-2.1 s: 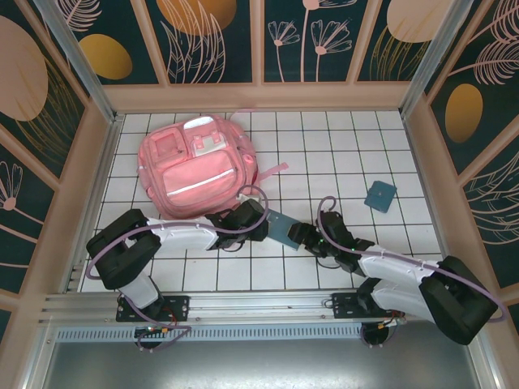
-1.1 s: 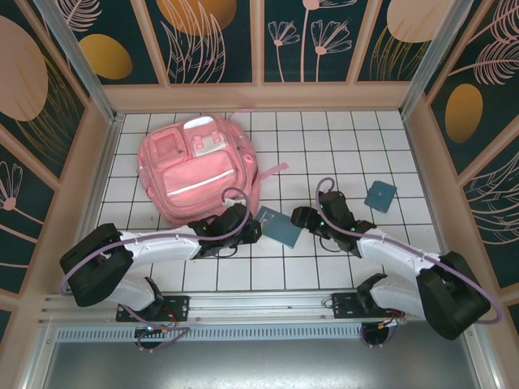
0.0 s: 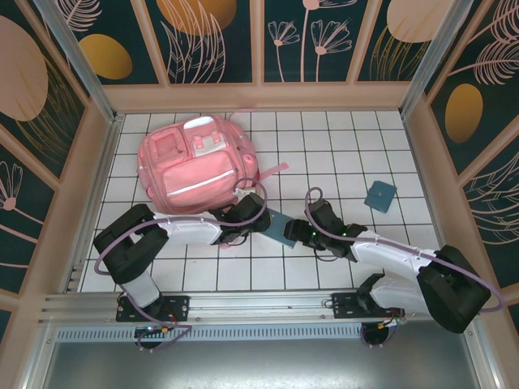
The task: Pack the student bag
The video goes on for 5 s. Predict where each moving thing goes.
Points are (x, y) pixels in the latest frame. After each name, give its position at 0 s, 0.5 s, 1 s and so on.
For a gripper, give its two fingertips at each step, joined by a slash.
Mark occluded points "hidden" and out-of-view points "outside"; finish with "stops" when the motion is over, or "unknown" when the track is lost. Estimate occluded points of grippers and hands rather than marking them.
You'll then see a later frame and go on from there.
teal notebook: (279, 226) (280, 227) (281, 227) (282, 226) (285, 225) (287, 224) (287, 224) (287, 224) (283, 220) (271, 207) (260, 195)
robot's left gripper: (253, 218)/(264, 217) (258, 219)/(268, 218) (254, 217)/(264, 217) (258, 220)/(267, 220) (262, 220)/(270, 220) (260, 224)/(269, 223) (245, 198)/(256, 199) (224, 196)/(237, 201) (228, 199)/(241, 206) (230, 186)/(231, 187) (223, 166)/(223, 166)
robot's right gripper: (288, 231)/(304, 236) (286, 234)/(302, 240) (286, 233)/(302, 239) (287, 232)/(301, 239) (291, 222)/(301, 229) (292, 223)/(296, 226) (299, 224)/(300, 225) (299, 224)/(300, 226) (298, 226)/(300, 227) (295, 220)/(297, 222) (272, 194)/(273, 195)

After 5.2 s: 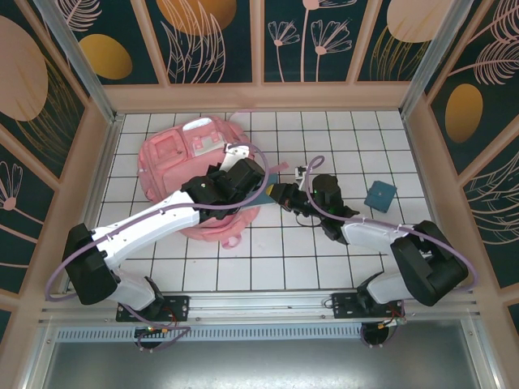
teal notebook: (255, 190) (260, 190) (262, 191) (284, 191) (286, 196) (273, 192) hidden hidden hidden hidden hidden
robot's left gripper: (224, 167)/(225, 167) (221, 191)/(237, 199) (222, 198)/(239, 208) (227, 200)/(241, 209) (232, 201)/(235, 203) (225, 173)/(226, 173) (222, 169)/(223, 169) (223, 168)/(223, 168) (224, 168)/(225, 169) stops
robot's right gripper: (267, 190)/(268, 191) (272, 191)/(274, 192) (273, 193)/(275, 194) (293, 193)/(295, 194) (303, 197)/(304, 198) (282, 195)/(283, 197) (246, 187)/(247, 189) (256, 202)/(257, 204) (234, 199)/(235, 201) (231, 197)/(240, 202) (266, 186)/(277, 192)

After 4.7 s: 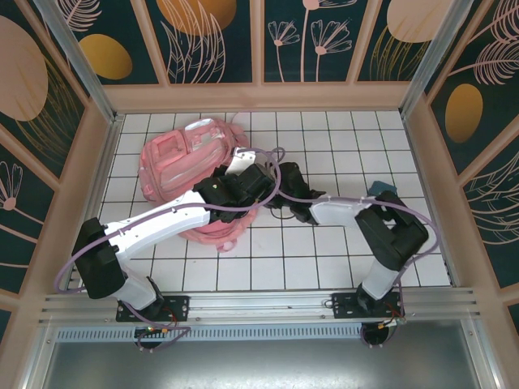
small teal wallet: (380, 196) (380, 196) hidden (380, 196) (378, 195) (368, 189) (342, 185) (283, 195) (243, 200) hidden hidden
robot's left gripper: (225, 168)/(226, 169) (229, 173)/(230, 173) (231, 179)/(232, 179) (232, 182)/(233, 182) (233, 182)/(233, 182) (233, 181)/(233, 182) (232, 181)/(233, 181) (229, 176)/(230, 176) stops
robot's right gripper: (239, 188)/(250, 194) (294, 183)/(306, 190) (365, 181)/(379, 195) (390, 193)/(400, 209) (386, 190)/(392, 201) (380, 190)/(380, 190) (356, 180)/(356, 180) (289, 193)/(289, 193) (238, 191)/(238, 191) (226, 185)/(237, 189) (241, 185)/(253, 188)

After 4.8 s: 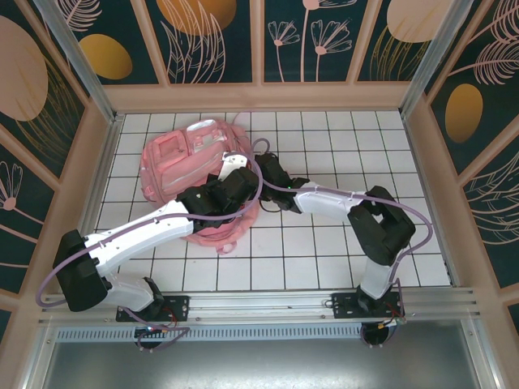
robot's left gripper: (228, 174)/(228, 174) (227, 174)/(228, 174) (227, 174)/(228, 174) (228, 174)/(229, 175) (228, 176)/(228, 176) (228, 176)/(229, 176) (228, 176)/(229, 176) (228, 176)/(229, 176) (230, 175)/(234, 176) (213, 187)/(231, 188) (189, 225)/(201, 223)
robot's right gripper: (236, 182)/(248, 186) (242, 187)/(255, 189) (270, 193)/(280, 195) (252, 192)/(264, 193) (257, 191)/(262, 191) (273, 196)/(280, 196) (252, 202)/(256, 202) (261, 194)/(261, 194) (271, 189)/(275, 189) (260, 200)/(265, 200) (251, 212)/(259, 212)

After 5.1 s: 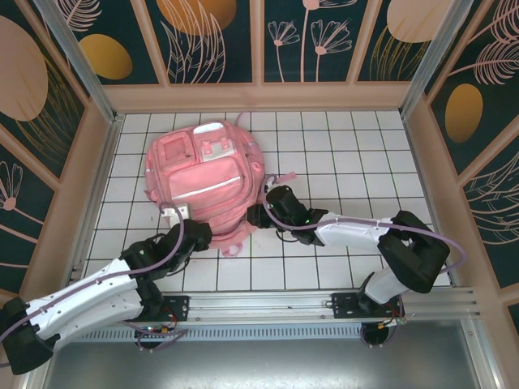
pink backpack: (207, 182) (207, 181) (207, 181) (208, 181) (208, 182) (208, 183) (208, 183) (211, 180) (219, 175) (227, 170) (229, 169)
robot's left gripper: (196, 229)/(206, 227) (229, 231)/(240, 231) (233, 223)/(246, 224) (247, 227)/(259, 229) (245, 216)/(256, 216) (185, 229)/(194, 223) (171, 228)/(184, 219) (195, 217)/(196, 216) (220, 205)/(221, 204) (224, 203)/(225, 203) (226, 203)/(227, 203)
robot's right gripper: (250, 212)/(258, 212) (261, 212)/(269, 212) (264, 210)/(272, 210) (272, 210)/(280, 211) (273, 210)/(282, 211) (250, 219)/(260, 218) (222, 235)/(233, 231) (227, 228)/(238, 225) (239, 226)/(249, 223) (227, 225)/(238, 224) (229, 218)/(237, 218)

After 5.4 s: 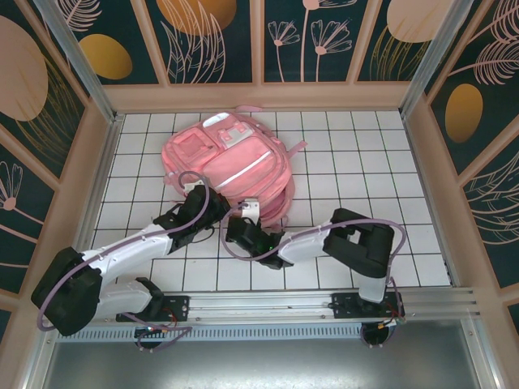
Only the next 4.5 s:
robot's left gripper: (225, 202)/(226, 202) (211, 200)/(211, 200) (204, 203)/(213, 199) (203, 227)/(211, 224) (200, 226)/(213, 223) (182, 211)/(198, 202) (162, 212)/(179, 198) (162, 213)/(179, 199) (162, 213)/(179, 200) (176, 218)/(191, 207)
robot's right gripper: (234, 217)/(234, 217) (261, 217)/(261, 217) (253, 217)/(257, 217) (246, 217)/(252, 217) (245, 215)/(252, 215) (215, 223)/(224, 222) (211, 220)/(221, 220) (214, 217)/(224, 218) (222, 218)/(222, 218) (237, 219)/(237, 219)

